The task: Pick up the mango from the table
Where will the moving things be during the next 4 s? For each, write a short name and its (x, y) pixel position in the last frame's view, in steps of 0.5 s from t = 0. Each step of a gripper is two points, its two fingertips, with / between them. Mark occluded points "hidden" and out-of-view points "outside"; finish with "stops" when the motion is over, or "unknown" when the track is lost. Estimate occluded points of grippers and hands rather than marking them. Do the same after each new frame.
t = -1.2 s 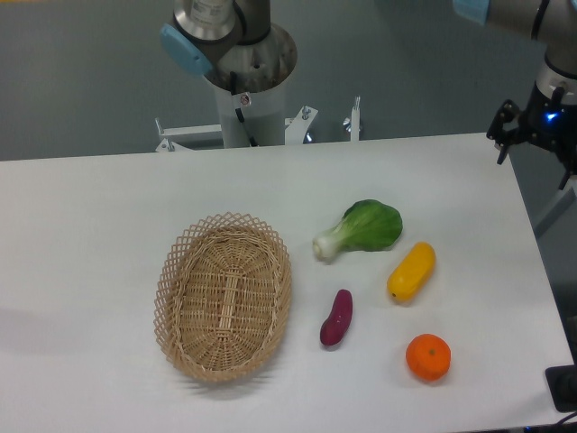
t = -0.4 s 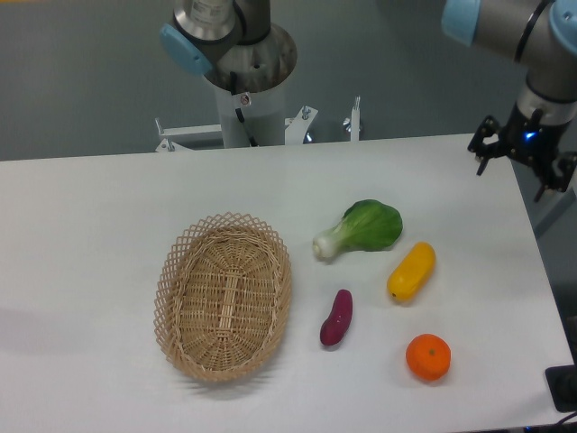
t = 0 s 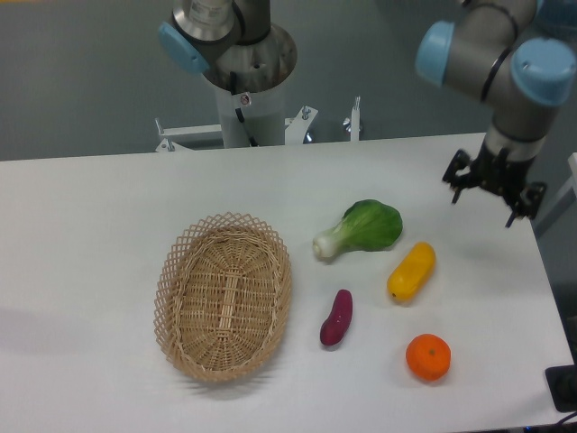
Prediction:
yellow mango: (411, 272) (411, 272) (411, 272) (411, 272) (410, 272) (410, 276) (435, 289) (463, 270) (486, 205)
gripper: (506, 221)/(458, 200) (466, 256)/(418, 240) (443, 268)/(397, 252) (425, 278)/(381, 260) (424, 282)/(384, 266) (421, 283)/(394, 272) (455, 283)/(424, 273) (482, 264)/(446, 254) (511, 200)/(474, 187)

